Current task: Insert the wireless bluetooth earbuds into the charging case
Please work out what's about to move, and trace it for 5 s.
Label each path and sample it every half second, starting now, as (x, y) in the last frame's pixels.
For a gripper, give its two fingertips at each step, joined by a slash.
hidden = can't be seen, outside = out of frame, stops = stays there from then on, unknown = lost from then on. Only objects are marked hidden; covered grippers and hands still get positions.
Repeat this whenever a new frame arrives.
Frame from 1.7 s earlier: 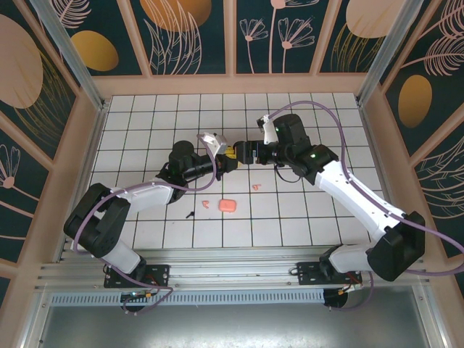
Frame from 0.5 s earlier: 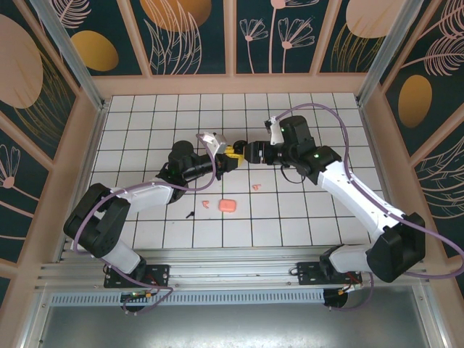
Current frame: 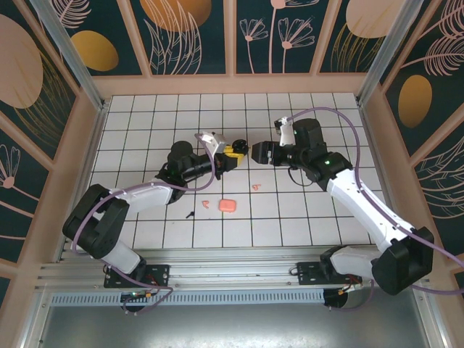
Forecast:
black round charging case: (240, 148) (213, 147) (189, 145) (182, 144) (175, 143) stops
black earbud: (191, 215) (191, 215) (191, 215) (191, 215) (191, 215) (191, 215) (191, 215) (190, 215) (189, 215) (192, 216) (204, 220)
robot's left gripper: (240, 152)/(241, 154) (211, 145)/(213, 146) (189, 150)/(191, 151) (183, 148)/(185, 148) (177, 146)/(179, 146) stops
robot's right gripper: (252, 151)/(265, 151) (243, 159)/(256, 159) (223, 179)/(236, 182) (210, 194)/(222, 202) (194, 198)/(204, 206) (188, 207)/(195, 212) (191, 211)/(196, 215) (190, 209)/(196, 213) (191, 211)/(194, 213) (193, 211)/(196, 214) (207, 215)/(211, 217)

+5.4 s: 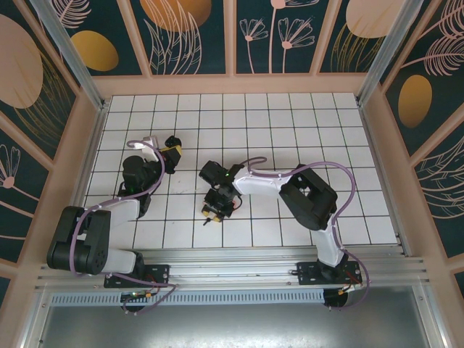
black earbud: (207, 221) (207, 221) (207, 221) (207, 221) (209, 221) (221, 224) (258, 222) (266, 224) stops
robot's right gripper: (208, 215)/(214, 219) (206, 219)/(212, 223) (207, 218)/(213, 221) (208, 219)/(213, 222) (209, 219)/(213, 221) (221, 221)/(226, 222) (257, 220)/(262, 220) (265, 223)/(270, 221) (259, 217)/(269, 216) (265, 222)/(273, 225) (264, 221)/(272, 224)

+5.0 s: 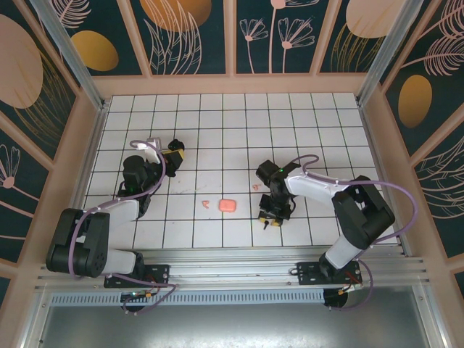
black round charging case: (176, 146) (177, 147) (178, 147) (178, 147) (179, 146) (181, 146) (188, 148) (203, 158) (207, 159) stops
black earbud: (266, 224) (266, 224) (265, 224) (263, 224) (261, 222) (257, 217) (254, 210) hidden hidden hidden hidden
robot's left gripper: (178, 151)/(180, 151) (179, 151)/(181, 151) (179, 152)/(182, 152) (180, 152)/(182, 152) (181, 151)/(183, 152) (182, 150)/(184, 150) (193, 153)/(195, 154) (206, 164)/(208, 167) (209, 163)/(210, 166) (210, 162)/(212, 164) (210, 160)/(212, 163)
robot's right gripper: (264, 221)/(272, 224) (264, 221)/(270, 224) (264, 222)/(270, 224) (261, 222)/(266, 223) (260, 220)/(265, 221) (255, 214)/(260, 216) (251, 197)/(256, 199) (240, 160)/(245, 161) (219, 148)/(223, 147) (209, 152)/(213, 150) (207, 155)/(212, 153)

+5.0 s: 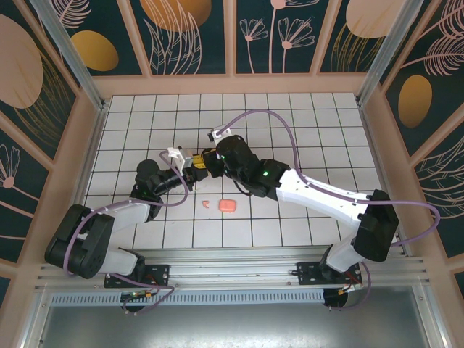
black round charging case: (209, 156) (209, 157) (210, 158) (211, 159) (214, 161) (217, 162) (223, 162) (244, 160) (265, 158) (275, 161) (277, 166)
robot's left gripper: (211, 160)/(212, 163) (211, 161)/(212, 164) (212, 163)/(214, 166) (214, 165)/(215, 167) (215, 165)/(216, 168) (218, 165)/(219, 168) (219, 165)/(220, 168) (233, 157)/(234, 159) (259, 156)/(261, 156) (284, 167)/(286, 166) (280, 175)/(283, 174)
robot's right gripper: (207, 155)/(212, 153) (208, 156)/(213, 154) (207, 159)/(212, 155) (204, 164)/(215, 155) (218, 147)/(231, 140) (216, 152)/(227, 148) (215, 156)/(220, 154) (259, 138)/(268, 143) (295, 156)/(303, 165) (309, 162)/(316, 172) (305, 155)/(312, 164)

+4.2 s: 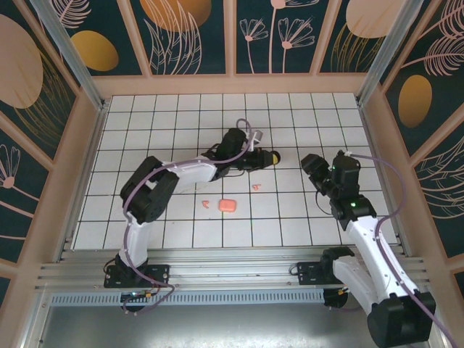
black round charging case: (274, 157) (276, 163) (278, 168) (280, 173) (280, 174) (281, 174) (281, 174) (281, 174) hidden hidden (281, 174)
robot's left gripper: (273, 162)/(275, 161) (281, 170)/(284, 170) (280, 177)/(282, 177) (277, 178)/(283, 177) (276, 178)/(286, 176) (259, 168)/(273, 166) (227, 158)/(242, 155) (198, 171)/(214, 169) (179, 184)/(194, 181) (196, 186)/(210, 184) (213, 196)/(230, 197)
robot's right gripper: (305, 159)/(312, 169) (307, 161)/(314, 171) (303, 158)/(311, 167) (302, 154)/(309, 163) (301, 153)/(309, 162) (293, 154)/(302, 162) (273, 154)/(283, 162) (251, 160)/(262, 167) (236, 172)/(248, 178) (251, 183)/(262, 190) (272, 182)/(283, 191)

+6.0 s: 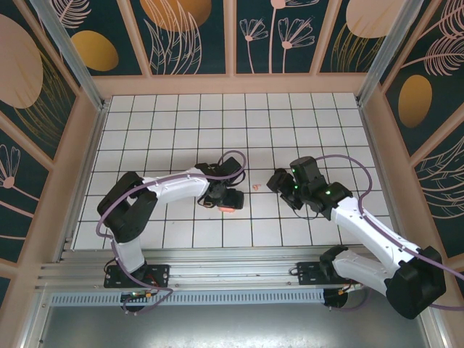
pink charging case: (228, 206) (228, 206) (227, 206) (224, 206) (222, 207) hidden (221, 194) (223, 193) (222, 192) stops
robot's left gripper: (217, 202)/(237, 205) (218, 202)/(238, 204) (218, 202)/(235, 205) (217, 204)/(232, 206) (215, 203)/(229, 206) (214, 196)/(226, 200) (216, 189)/(227, 196) (222, 187)/(231, 195) (220, 190)/(229, 197) (213, 185)/(223, 192) (219, 186)/(227, 195)
robot's right gripper: (271, 185)/(282, 195) (270, 185)/(281, 195) (269, 187)/(280, 196) (269, 186)/(280, 195) (269, 183)/(279, 192) (267, 179)/(277, 186) (261, 177)/(270, 183) (256, 179)/(265, 184) (253, 178)/(261, 182) (249, 178)/(257, 182) (245, 178)/(252, 180)

